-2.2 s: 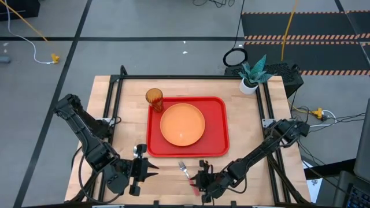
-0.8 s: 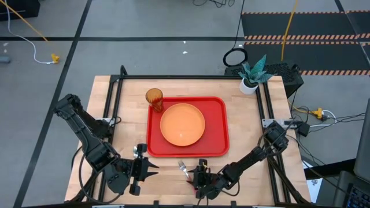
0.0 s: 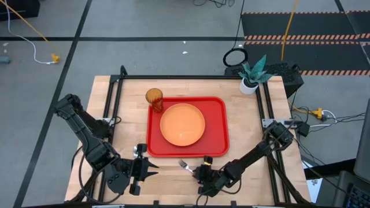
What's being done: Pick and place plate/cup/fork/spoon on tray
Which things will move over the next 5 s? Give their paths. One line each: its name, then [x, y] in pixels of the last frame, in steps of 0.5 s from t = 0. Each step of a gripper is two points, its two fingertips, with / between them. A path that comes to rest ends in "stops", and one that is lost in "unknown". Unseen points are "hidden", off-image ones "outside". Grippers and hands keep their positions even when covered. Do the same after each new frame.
fork with pink handle: [193, 172] [193, 172] [193, 172] [193, 173] [193, 174] [196, 165] [201, 158] [202, 150] [200, 142] [197, 141] [199, 135]
robot's left gripper: [159, 168]/[158, 173] [159, 168]/[158, 173] [159, 168]/[158, 173] [159, 168]/[158, 172] [159, 167]/[158, 171] [160, 166]/[159, 170] [160, 165]/[160, 169] [163, 161]/[162, 165] stops
robot's right gripper: [192, 175]/[193, 171] [190, 175]/[192, 169] [191, 174]/[192, 170] [192, 173]/[192, 172] [191, 174]/[191, 173] [194, 166]/[194, 165] [200, 157]/[200, 156] [199, 150]/[200, 149] [197, 140]/[197, 140] [194, 140]/[195, 139] [194, 133]/[194, 132]

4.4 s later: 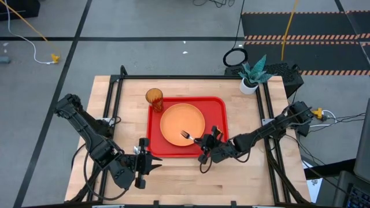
fork with pink handle: [197, 142] [199, 136] [201, 131] [203, 126] [210, 123] stops
robot's right gripper: [194, 141]/[195, 140] [194, 134]/[194, 134] [194, 131]/[195, 130] [202, 126]/[202, 125] [208, 121]/[209, 121] [210, 123]/[210, 122] stops

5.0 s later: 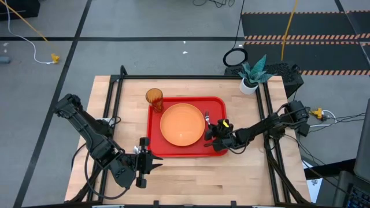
robot's right gripper: [208, 124]/[209, 124] [208, 124]/[210, 124] [208, 124]/[210, 124] [208, 124]/[210, 124] [207, 125]/[210, 124] [206, 134]/[209, 131] [215, 137]/[215, 135] [214, 137]/[214, 137] [214, 137]/[214, 137] [211, 138]/[211, 138] [210, 138]/[210, 138]

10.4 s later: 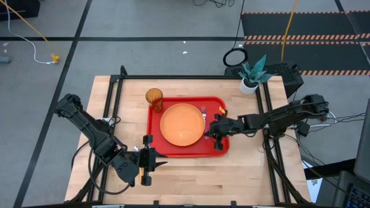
robot's left gripper: [168, 157]/[168, 162] [158, 167]/[157, 172] [147, 165]/[148, 168] [133, 160]/[136, 162] [134, 159]/[137, 159] [137, 161]/[140, 161] [136, 161]/[139, 161] [139, 159]/[142, 159] [139, 157]/[142, 158] stops
robot's right gripper: [204, 135]/[204, 135] [207, 136]/[207, 136] [207, 135]/[207, 135] [205, 129]/[205, 129] [201, 122]/[201, 122] [199, 112]/[199, 112] [199, 104]/[199, 104] [199, 105]/[199, 105] stops

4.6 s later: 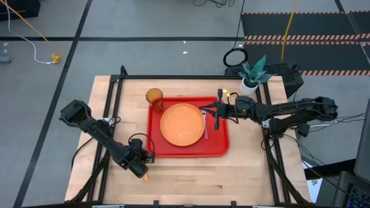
spoon with orange handle: [143, 162] [140, 163] [138, 164] [138, 164] [138, 164] [138, 164] [138, 159] [138, 157] [137, 156] [141, 147] [152, 136]
robot's left gripper: [142, 155]/[144, 156] [139, 157]/[142, 157] [135, 162]/[138, 162] [136, 160]/[139, 160] [136, 161]/[139, 161] [137, 160]/[140, 160] [138, 157]/[139, 157] [140, 155]/[140, 155] [139, 155]/[139, 155] [142, 147]/[142, 147] [153, 134]/[153, 134]
robot's right gripper: [199, 107]/[199, 107] [199, 107]/[199, 107] [199, 107]/[199, 107] [199, 107]/[199, 107] [199, 107]/[199, 107] [199, 108]/[199, 108] [199, 108]/[199, 108] [199, 110]/[199, 110] [199, 115]/[199, 115] [198, 122]/[198, 122] [191, 128]/[191, 128]

